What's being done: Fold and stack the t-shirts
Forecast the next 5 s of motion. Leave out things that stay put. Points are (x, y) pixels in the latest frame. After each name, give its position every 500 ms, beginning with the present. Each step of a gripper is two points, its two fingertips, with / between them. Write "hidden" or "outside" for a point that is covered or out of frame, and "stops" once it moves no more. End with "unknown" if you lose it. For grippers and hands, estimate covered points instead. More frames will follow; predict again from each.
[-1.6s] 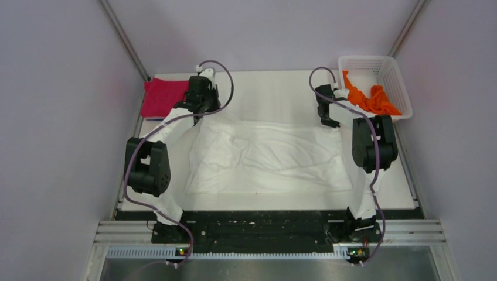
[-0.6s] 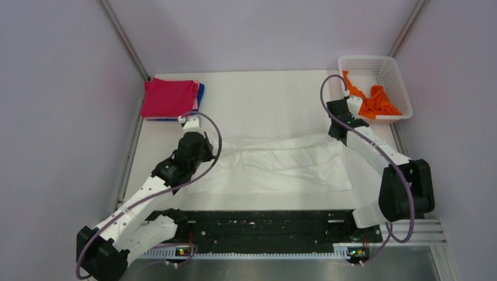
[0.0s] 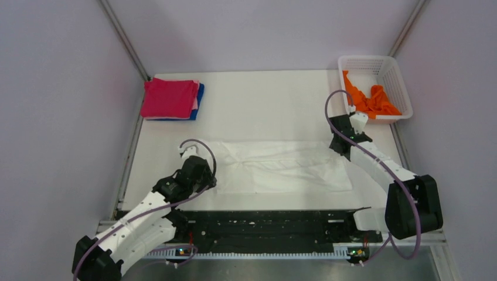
robot's left gripper: (206, 182)/(216, 179) (203, 172)/(223, 165) (206, 156)/(226, 148) (227, 170)/(247, 168) (225, 177)/(246, 175) (217, 171)/(233, 169) (229, 174)/(229, 174) (243, 175)/(243, 175) (242, 181)/(258, 179) (241, 172)/(263, 174) (259, 184)/(279, 191)
robot's right gripper: (339, 145)/(350, 150) (332, 137)/(353, 149) (320, 140)/(340, 150) stops

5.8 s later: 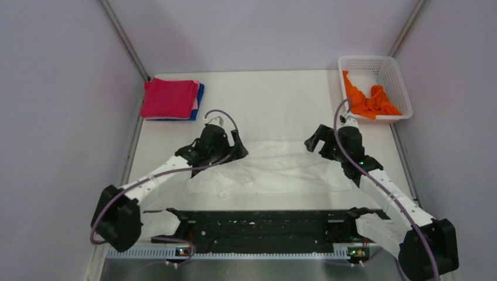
white t-shirt with brushstroke print: (269, 167) (263, 155) (264, 139) (262, 139) (262, 137) (262, 137) (262, 137) (262, 137) (262, 131) (262, 122) (262, 114)
robot's left gripper: (228, 158)/(247, 152) (221, 148)/(238, 139) (241, 102)/(256, 94) (267, 90)/(276, 80) (264, 88)/(278, 80) (242, 145)/(260, 142) (233, 199)/(244, 197) (241, 197)/(241, 196) (248, 183)/(248, 183) (242, 145)/(242, 145) (240, 118)/(240, 118)
robot's right gripper: (306, 142)/(325, 148) (294, 153)/(314, 157) (287, 154)/(307, 156) (254, 189)/(272, 183) (265, 168)/(285, 165) (286, 181)/(304, 181) (289, 197)/(298, 197) (288, 197)/(291, 197) (282, 184)/(283, 184) (282, 139)/(282, 139) (281, 115)/(281, 115)

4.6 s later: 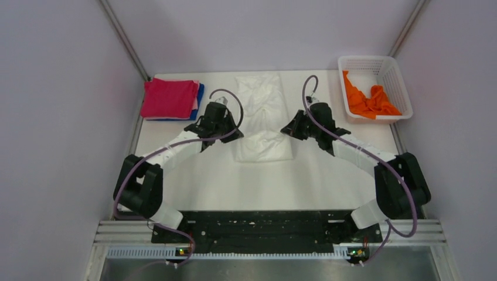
white t-shirt with brushstroke print: (262, 119) (262, 114) (262, 113) (262, 113) (262, 113) (262, 113) (260, 132) (257, 141) (256, 134) (255, 127) (254, 124)
robot's left gripper: (242, 135)/(242, 135) (240, 117)/(240, 117) (233, 114)/(248, 107) (229, 144)/(245, 138) (236, 150)/(244, 146) (243, 149)/(243, 149) (238, 176)/(238, 176) (229, 160)/(229, 160) (227, 120)/(227, 120) (229, 107)/(229, 107) (221, 106)/(234, 98)
robot's right gripper: (282, 130)/(282, 130) (281, 112)/(282, 112) (276, 104)/(289, 108) (284, 133)/(298, 137) (284, 145)/(295, 148) (286, 149)/(286, 149) (287, 169)/(288, 169) (287, 153)/(287, 153) (288, 119)/(288, 119) (284, 106)/(284, 106) (278, 99)/(291, 105)

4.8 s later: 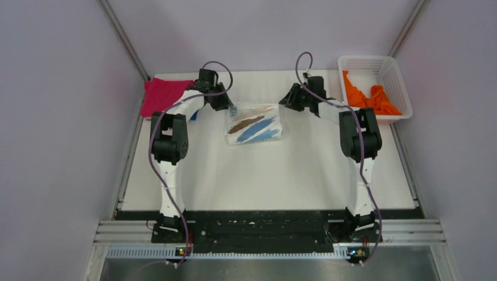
white t-shirt with brushstroke print: (254, 124) (254, 124) (254, 125) (255, 127) (255, 127) (255, 127) (242, 119) (219, 105) (197, 91) (183, 91) (173, 96)
robot's left gripper: (227, 107)/(232, 105) (222, 106)/(237, 97) (240, 123)/(253, 113) (237, 128)/(250, 117) (225, 116)/(242, 109) (228, 124)/(245, 118) (245, 117)/(246, 117) (221, 103)/(221, 103) (197, 79)/(198, 79) (175, 69)/(176, 69) (154, 80)/(158, 80)
robot's right gripper: (279, 103)/(285, 106) (278, 105)/(293, 111) (257, 120)/(263, 127) (261, 130)/(269, 137) (275, 118)/(287, 121) (284, 125)/(299, 129) (289, 128)/(305, 133) (293, 126)/(309, 130) (294, 126)/(311, 130) (294, 127)/(311, 131) (297, 130)/(316, 135)

